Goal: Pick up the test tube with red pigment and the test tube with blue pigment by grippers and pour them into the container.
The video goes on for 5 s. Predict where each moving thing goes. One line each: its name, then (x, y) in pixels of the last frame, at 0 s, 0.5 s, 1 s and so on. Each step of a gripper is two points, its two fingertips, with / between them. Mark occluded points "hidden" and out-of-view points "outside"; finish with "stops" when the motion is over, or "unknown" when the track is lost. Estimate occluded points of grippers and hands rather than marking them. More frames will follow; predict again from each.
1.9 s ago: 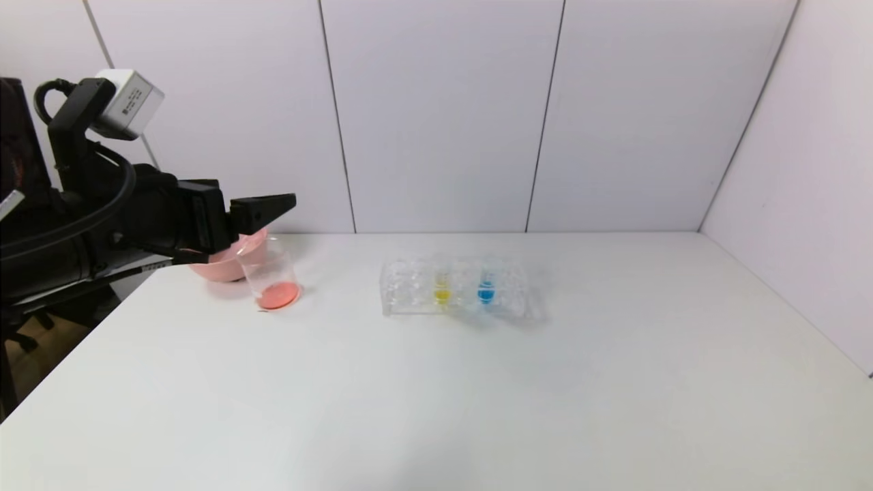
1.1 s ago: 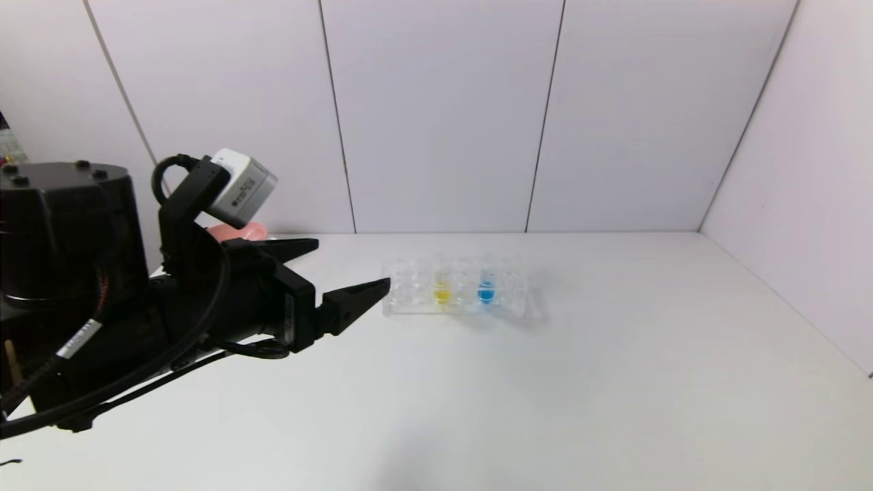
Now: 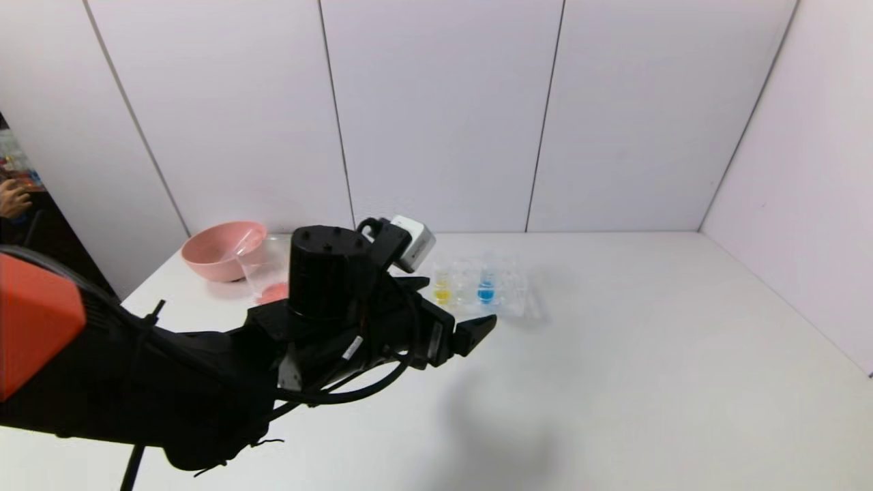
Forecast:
robot's left gripper: (428, 285)/(486, 317) (452, 290)/(509, 318) (467, 276)/(525, 299) (472, 276)/(529, 296) (473, 265)/(530, 282) (473, 263)/(529, 278) (473, 263)/(529, 278) (473, 263)/(529, 277) (473, 260)/(529, 275) (472, 260)/(527, 274) (488, 264)/(509, 270)

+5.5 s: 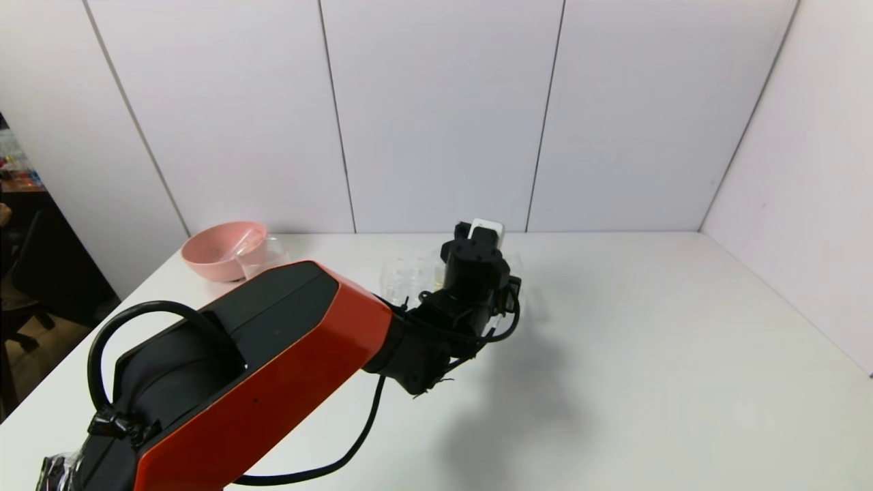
test tube with blue pigment: hidden hidden hidden hidden hidden (472, 192) (456, 183) (410, 167) (348, 155) (301, 161) (259, 168)
robot's left gripper: (492, 266)/(505, 270) (491, 263)/(505, 266) (490, 248)/(505, 251) (492, 225)/(507, 228) (488, 201)/(504, 205) (475, 179)/(491, 183) (457, 162)/(474, 165) (424, 143)/(442, 146) (358, 133)/(375, 135) (303, 142)/(320, 143) (254, 152)/(272, 153)

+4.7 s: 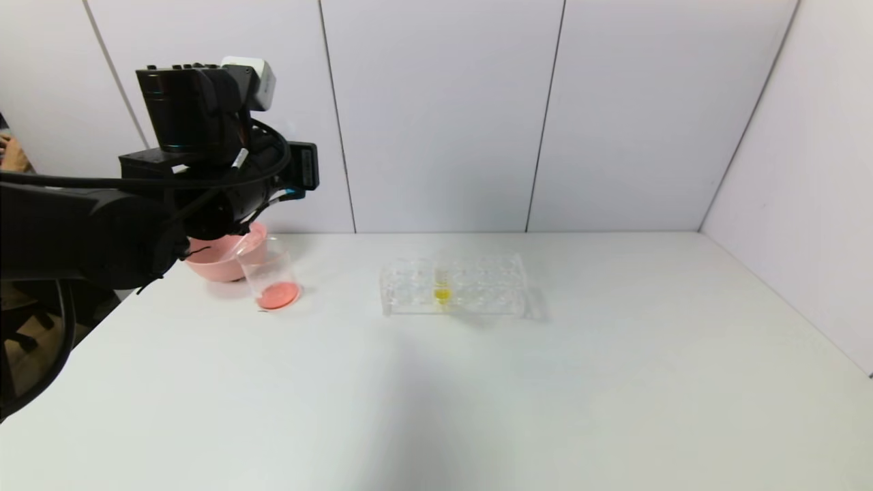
test tube with blue pigment: (285, 164) (244, 170) (196, 175) (188, 181) (179, 188) (178, 197) (181, 206) (185, 215) (194, 220) stops
robot's left gripper: (287, 146)/(304, 147) (237, 155)/(255, 155) (189, 160)/(207, 160) (181, 170)/(198, 170) (181, 176)/(197, 176) (177, 184)/(192, 189) (192, 192)/(204, 199) (194, 203)/(204, 213) (208, 210)/(216, 220) (212, 211)/(218, 222) (212, 215)/(216, 228)

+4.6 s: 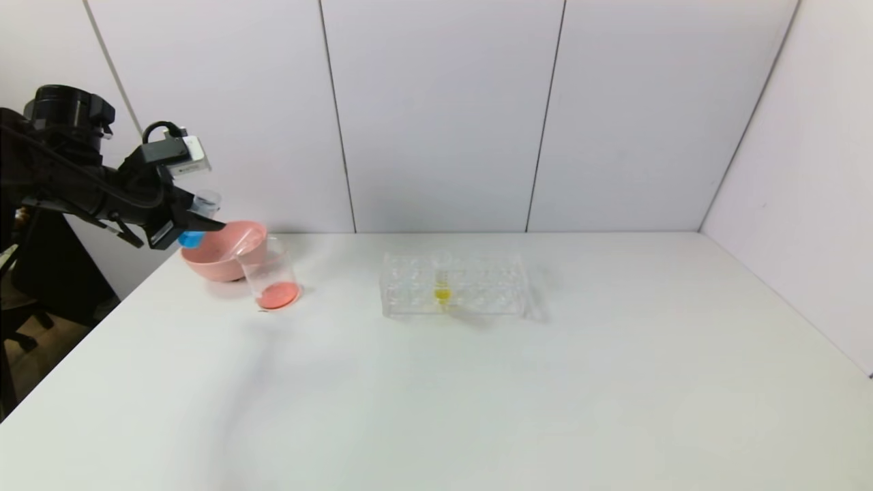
test tube with blue pigment: (198, 221) (198, 224) (198, 227) (194, 230) (197, 230) (199, 232) (202, 233) (202, 236) stops
robot's left gripper: (213, 211)/(218, 223) (213, 217)/(216, 229) (216, 219)/(217, 231) (210, 225)/(211, 237) (215, 225)/(215, 238) (216, 226)/(216, 239) (217, 227)/(216, 240) (214, 228)/(213, 241) (218, 231)/(217, 244) (218, 235)/(217, 248) (215, 238)/(214, 251)

